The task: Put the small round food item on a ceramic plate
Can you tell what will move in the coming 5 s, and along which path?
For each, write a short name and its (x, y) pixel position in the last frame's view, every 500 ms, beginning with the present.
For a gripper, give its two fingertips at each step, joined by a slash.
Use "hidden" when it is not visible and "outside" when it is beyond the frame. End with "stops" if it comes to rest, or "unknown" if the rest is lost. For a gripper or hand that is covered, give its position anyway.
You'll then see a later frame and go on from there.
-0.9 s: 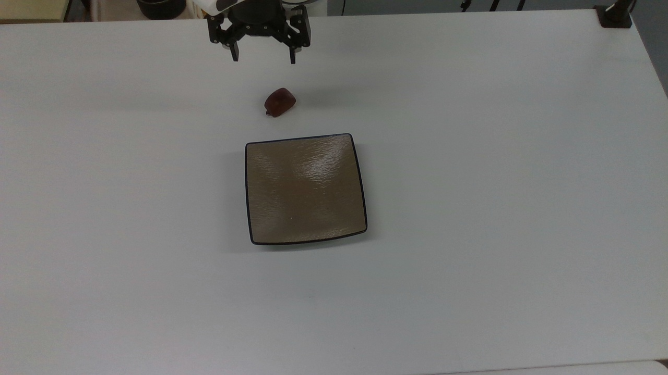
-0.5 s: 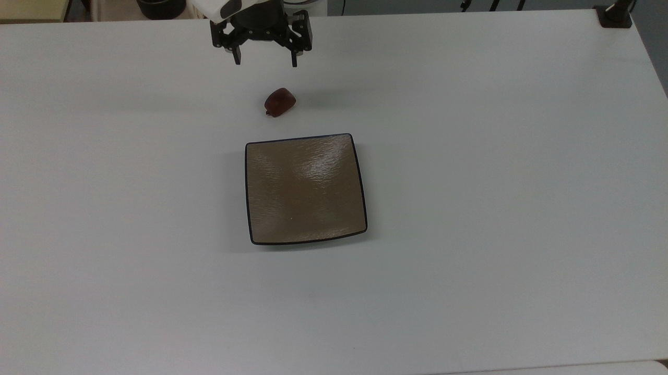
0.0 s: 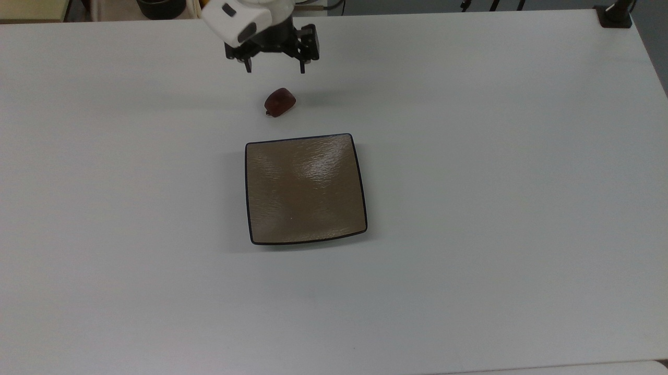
small reddish-brown food item: (280, 102) (280, 102) (280, 102) (280, 104) (280, 107) (275, 106) (273, 126) (278, 171) (290, 173) (297, 175) (297, 175)
gripper: (253, 72)/(301, 72) (269, 94)/(311, 103) (275, 93)/(306, 117) (276, 96)/(303, 120) (283, 107)/(291, 112) (278, 100)/(285, 104) (275, 124)/(285, 128) (273, 175)/(290, 184) (260, 168)/(299, 188) (255, 111)/(302, 114) (229, 43)/(281, 41)

